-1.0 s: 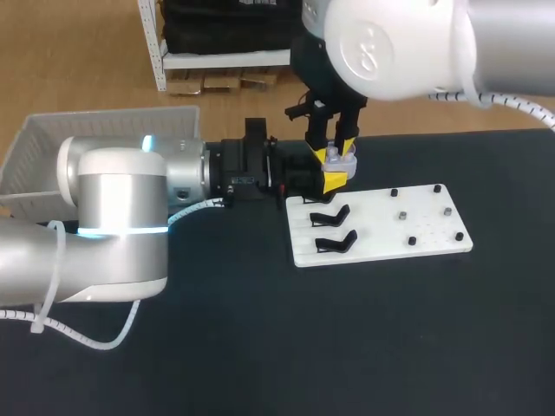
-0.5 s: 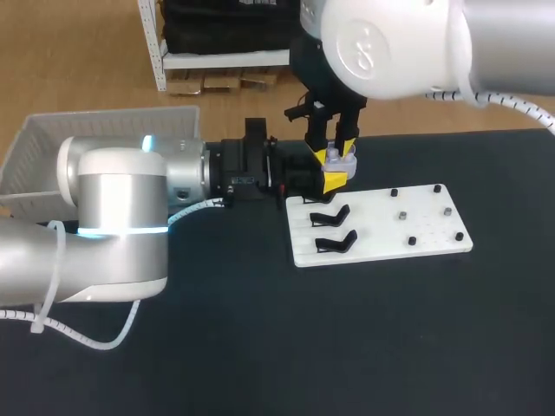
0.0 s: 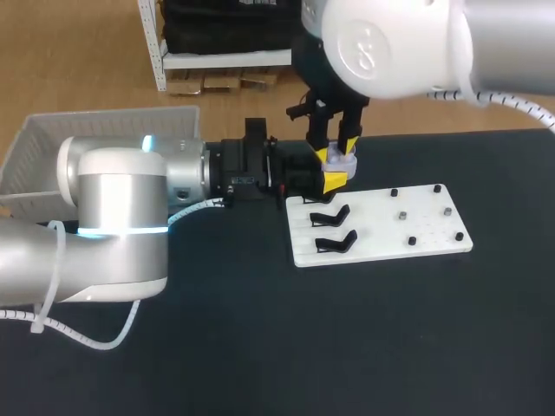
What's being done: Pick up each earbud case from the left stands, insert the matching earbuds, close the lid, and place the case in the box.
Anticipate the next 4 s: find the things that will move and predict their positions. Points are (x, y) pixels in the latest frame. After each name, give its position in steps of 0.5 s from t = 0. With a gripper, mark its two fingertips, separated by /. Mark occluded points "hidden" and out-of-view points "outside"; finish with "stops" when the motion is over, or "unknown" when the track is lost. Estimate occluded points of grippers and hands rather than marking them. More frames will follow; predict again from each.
lavender earbud case: (339, 161) (339, 161) (339, 161) (337, 160) (333, 157) (280, 129) (186, 107) (144, 125) (142, 158)
robot's left gripper: (342, 167)/(345, 176) (343, 166)/(345, 176) (343, 166)/(345, 176) (343, 166)/(345, 176) (342, 166)/(345, 176) (292, 127)/(294, 137) (187, 100)/(188, 110) (134, 122)/(134, 130) (138, 146)/(137, 154)
robot's right gripper: (326, 160)/(343, 154) (330, 125)/(348, 120) (343, 142)/(363, 138) (340, 150)/(362, 145) (344, 130)/(378, 128) (348, 135)/(407, 135) stops

